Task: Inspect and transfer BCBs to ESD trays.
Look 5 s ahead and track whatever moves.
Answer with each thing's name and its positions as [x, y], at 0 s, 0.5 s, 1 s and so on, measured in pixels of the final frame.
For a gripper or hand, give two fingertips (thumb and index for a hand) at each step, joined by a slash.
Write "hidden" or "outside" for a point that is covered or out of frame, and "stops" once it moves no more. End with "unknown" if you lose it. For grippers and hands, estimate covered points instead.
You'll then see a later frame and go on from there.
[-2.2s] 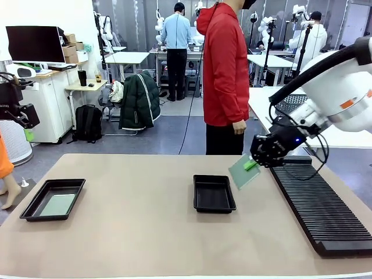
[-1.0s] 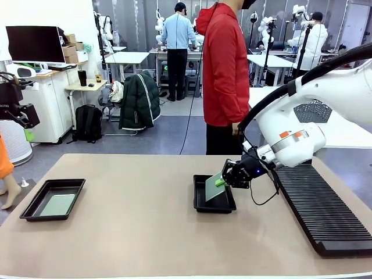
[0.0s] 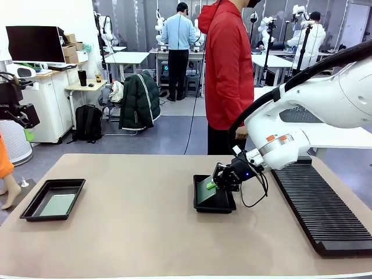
human hand: [246, 134]/[244, 138] [246, 137]/[244, 141] [246, 139]/[244, 144] stops
robot's left gripper: [29, 140]/outside [29, 140]/outside [29, 140]/outside [29, 140]/outside [29, 140]/outside [29, 140]/outside [29, 140]/outside [29, 140]/outside [29, 140]/outside [29, 140]/outside [51, 133]/[20, 133]
robot's right gripper: [208, 188]/[208, 188] [209, 189]/[207, 187] [215, 189]/[206, 179] [224, 182]/[205, 170] [241, 172]/[218, 165] [249, 168]/[225, 162] [250, 168]/[225, 162] [250, 168]/[225, 162] [250, 168]/[225, 162] [250, 168]/[225, 162] [257, 168]/[234, 158]

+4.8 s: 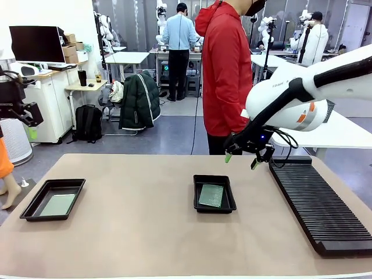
human hand: [245, 141]/[242, 145] [246, 141]/[244, 145] [246, 140]/[244, 144] [245, 141]/[243, 145] [246, 141]/[243, 145] [247, 140]/[245, 144] [249, 140]/[247, 144] [250, 139]/[247, 144] [250, 138]/[248, 142] [250, 136]/[248, 140] [250, 133]/[248, 137]
robot's left gripper: [35, 138]/[4, 137] [82, 130]/[52, 131] [125, 131]/[98, 133] [157, 140]/[132, 142] [180, 154]/[155, 156] [198, 171]/[173, 172] [203, 182]/[179, 182] [204, 188]/[180, 188] [204, 191]/[180, 191] stops
robot's right gripper: [252, 168]/[228, 160] [266, 169]/[245, 157] [278, 172]/[260, 158] [284, 174]/[267, 159] stops

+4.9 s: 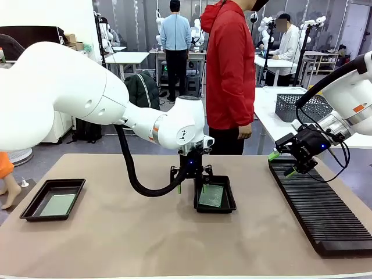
green circuit board: [211, 195] [211, 195] [211, 195] [211, 195] [210, 195] [210, 195] [209, 193] [207, 190] [191, 190] [158, 200] [133, 204]
black plastic tray: [213, 194] [213, 194] [213, 194] [213, 194] [213, 194] [213, 194] [211, 192] [209, 188] [191, 187] [156, 196] [130, 200]
human hand: [251, 134]/[248, 138] [248, 131]/[246, 135] [244, 130]/[242, 134] [244, 128]/[242, 132] [245, 130]/[242, 136] [245, 131]/[240, 138] [241, 131]/[234, 139] [242, 131]/[234, 140] [243, 134]/[236, 142] [243, 136]/[237, 144] [246, 138]/[239, 146]
robot's left gripper: [203, 191]/[182, 191] [201, 192]/[184, 192] [200, 193]/[190, 193] [197, 191]/[193, 191] [196, 191]/[195, 191] [196, 190]/[195, 190] [194, 189]/[193, 189] [192, 186]/[191, 186] [176, 183]/[175, 183] [141, 191]/[140, 191] [115, 196]/[114, 196]

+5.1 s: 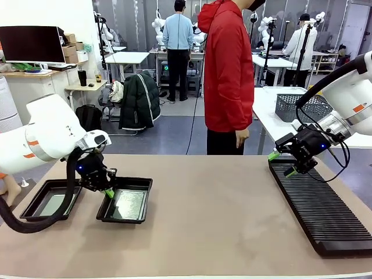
green circuit board: [128, 205] [118, 205] [109, 207] stops
black plastic tray: [126, 200] [114, 201] [105, 202] [102, 204] stops
human hand: [247, 138]/[240, 146] [251, 136]/[244, 143] [250, 133]/[244, 139] [244, 131]/[237, 136] [242, 131]/[237, 135] [244, 131]/[238, 135] [245, 133]/[239, 137] [246, 134]/[241, 138] [247, 136]/[241, 140] [247, 137]/[242, 142] [246, 141]/[241, 145]
robot's left gripper: [112, 196]/[111, 196] [98, 197]/[97, 198] [90, 201]/[89, 201] [88, 201]/[87, 201] [88, 201]/[87, 201] [95, 197]/[85, 199] [95, 184]/[72, 186] [87, 165]/[58, 164] [85, 158]/[55, 157] stops

